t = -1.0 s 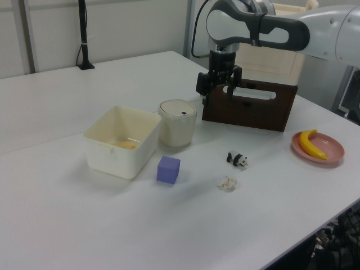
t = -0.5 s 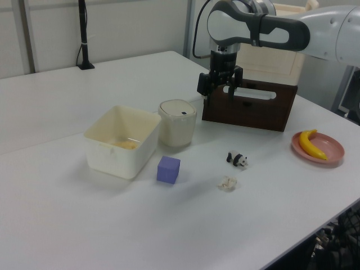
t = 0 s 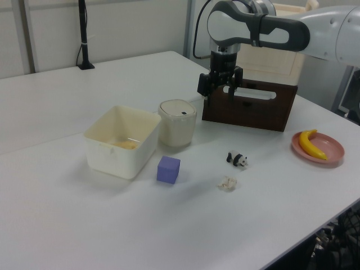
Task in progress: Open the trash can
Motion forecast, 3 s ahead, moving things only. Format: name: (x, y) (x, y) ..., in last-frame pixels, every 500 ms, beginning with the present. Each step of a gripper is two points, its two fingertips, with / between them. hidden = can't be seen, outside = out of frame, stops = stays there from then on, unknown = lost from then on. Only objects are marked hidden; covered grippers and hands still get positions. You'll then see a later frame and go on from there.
black robot gripper: (209, 106)/(232, 101) (210, 106)/(233, 100) (219, 105)/(224, 104) (203, 102)/(206, 102) (191, 106)/(194, 106) (188, 112)/(190, 112) (188, 108)/(191, 108)

